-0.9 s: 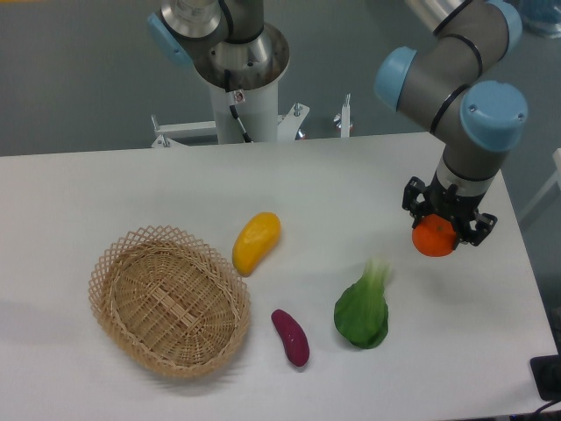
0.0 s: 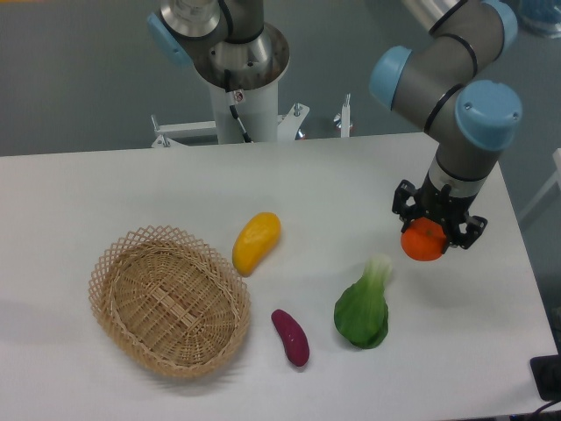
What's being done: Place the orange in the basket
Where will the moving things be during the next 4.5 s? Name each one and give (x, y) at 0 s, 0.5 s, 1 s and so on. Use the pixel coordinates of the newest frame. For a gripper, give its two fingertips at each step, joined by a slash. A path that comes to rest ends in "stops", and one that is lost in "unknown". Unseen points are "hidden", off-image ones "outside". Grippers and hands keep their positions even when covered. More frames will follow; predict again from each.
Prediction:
orange: (423, 239) (401, 249) (351, 271) (276, 291) (222, 291) (175, 286) (156, 284) (160, 282) (155, 284) (155, 284)
gripper: (439, 247)/(408, 231) (417, 257)/(386, 241) (378, 275)/(344, 259) (288, 299)/(254, 281) (227, 309)/(194, 289) (193, 307)/(153, 279) (222, 310)/(177, 285) (345, 290)/(295, 271) (416, 266)/(368, 242) (436, 257)/(390, 231)

